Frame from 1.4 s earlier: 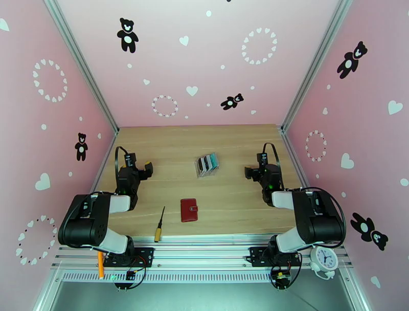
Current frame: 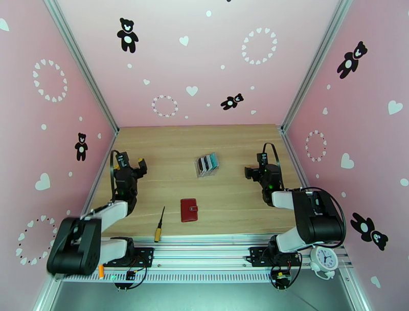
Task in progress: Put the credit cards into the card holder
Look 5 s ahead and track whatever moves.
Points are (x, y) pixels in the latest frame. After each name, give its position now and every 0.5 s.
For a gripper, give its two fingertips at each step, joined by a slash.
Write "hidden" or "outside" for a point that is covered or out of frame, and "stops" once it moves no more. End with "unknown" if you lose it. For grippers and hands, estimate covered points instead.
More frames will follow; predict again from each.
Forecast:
left gripper: (141, 159)/(116, 168) (157, 159)/(134, 164) (173, 158)/(151, 160) (187, 160)/(166, 159) (188, 167)/(172, 166) (183, 177)/(171, 175) (175, 190)/(167, 187) (172, 198)/(165, 195) stops
right gripper: (248, 167)/(272, 168) (248, 162)/(271, 162) (248, 156)/(270, 156) (243, 153)/(265, 153) (221, 164)/(241, 159) (204, 184)/(219, 173) (193, 204)/(198, 189) (189, 213)/(189, 196) (189, 215)/(189, 199) stops

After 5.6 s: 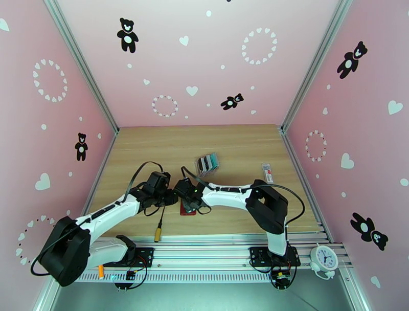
red leather card holder: (189, 204) (192, 198) (194, 195) (196, 193) (197, 192) (197, 193) (204, 194) stops
left gripper: (174, 200)/(168, 197) (181, 200)/(176, 197) (187, 195)/(182, 193) (190, 194)/(186, 191) (192, 193)/(189, 190) (192, 193)/(188, 191) (192, 192)/(189, 189) (197, 192)/(193, 189) (201, 192)/(197, 189) (206, 191)/(202, 189) (206, 193)/(202, 190)
right gripper: (189, 211)/(188, 195) (192, 204)/(191, 189) (195, 200)/(193, 186) (198, 197)/(197, 184) (201, 195)/(201, 183) (206, 195)/(208, 188) (212, 195)/(213, 191) (213, 195)/(214, 192) stops

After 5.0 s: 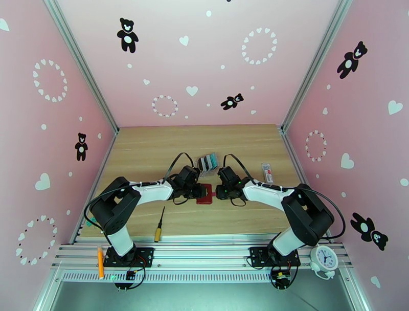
red leather card holder: (204, 194) (204, 194) (204, 193) (203, 193) (203, 193) (203, 193) (202, 193) (201, 193) (198, 192) stops
left gripper: (206, 193)/(202, 190) (206, 193)/(202, 190) (205, 192)/(201, 190) (204, 191)/(200, 189) (203, 191)/(199, 188) (198, 193)/(195, 191) (196, 193)/(193, 191) (194, 193)/(191, 190) stops
right gripper: (216, 195)/(217, 193) (212, 191)/(214, 186) (209, 192)/(211, 187) (208, 193)/(209, 189) (207, 193)/(208, 189) (207, 193)/(204, 189) (206, 193)/(203, 189) (206, 193)/(202, 189) (204, 193)/(201, 188) (204, 192)/(199, 186) (203, 191)/(198, 185)

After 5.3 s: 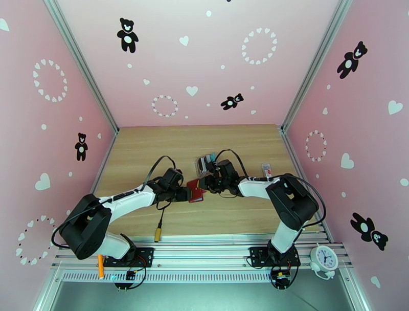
right gripper: (202, 190)/(197, 184) (200, 189)/(195, 183) (198, 188)/(194, 182) (196, 188)/(192, 181) stops

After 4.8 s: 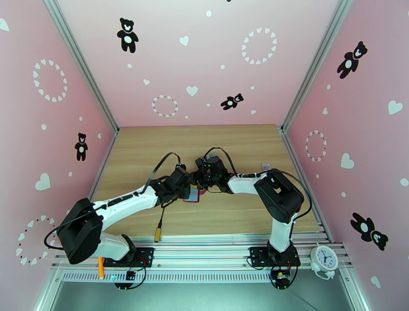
left gripper: (187, 193)/(185, 191) (185, 193)/(183, 191) (184, 194)/(182, 191) (180, 194)/(178, 191) (176, 194)/(174, 191) (176, 195)/(174, 192) (179, 193)/(177, 190) (181, 188)/(179, 186) (184, 189)/(181, 187) (186, 192)/(183, 189) (189, 194)/(186, 191)
right gripper: (194, 187)/(189, 179) (195, 190)/(190, 184) (197, 193)/(193, 188) (198, 193)/(194, 189) (199, 193)/(195, 189) (200, 192)/(196, 189) (200, 191)/(196, 188) (201, 189)/(197, 185) stops

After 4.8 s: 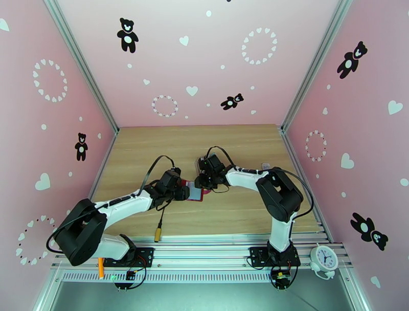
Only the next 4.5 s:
right gripper: (198, 188)/(195, 184) (197, 189)/(194, 185) (195, 189)/(192, 186) (192, 188)/(189, 185) (190, 187)/(187, 185) (192, 187)/(189, 184) (193, 187)/(190, 184) (192, 187)/(190, 184) stops

